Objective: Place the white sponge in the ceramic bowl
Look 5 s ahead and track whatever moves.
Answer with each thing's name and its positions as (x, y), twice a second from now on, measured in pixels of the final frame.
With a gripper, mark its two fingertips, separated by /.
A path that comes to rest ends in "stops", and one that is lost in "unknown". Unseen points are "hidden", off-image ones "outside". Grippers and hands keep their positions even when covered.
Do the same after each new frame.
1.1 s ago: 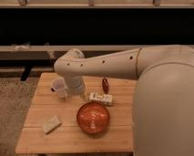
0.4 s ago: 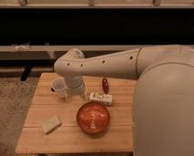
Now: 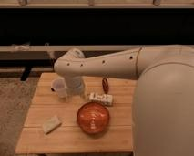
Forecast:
robot's right gripper: (68, 104)/(86, 101) (68, 104)/(86, 101) (68, 104)/(86, 101) (64, 104)/(83, 101) (45, 105)/(63, 99) (35, 110)/(52, 109) (36, 118)/(54, 119) (43, 123)/(60, 126) (46, 122)/(62, 125) (45, 122)/(61, 125) (50, 123)/(56, 124)

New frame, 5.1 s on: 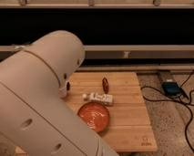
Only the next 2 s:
robot's right gripper: (52, 122)/(55, 123) (61, 118)/(62, 118) (79, 117)/(81, 118) (89, 109)/(102, 115) (88, 101)/(106, 108)

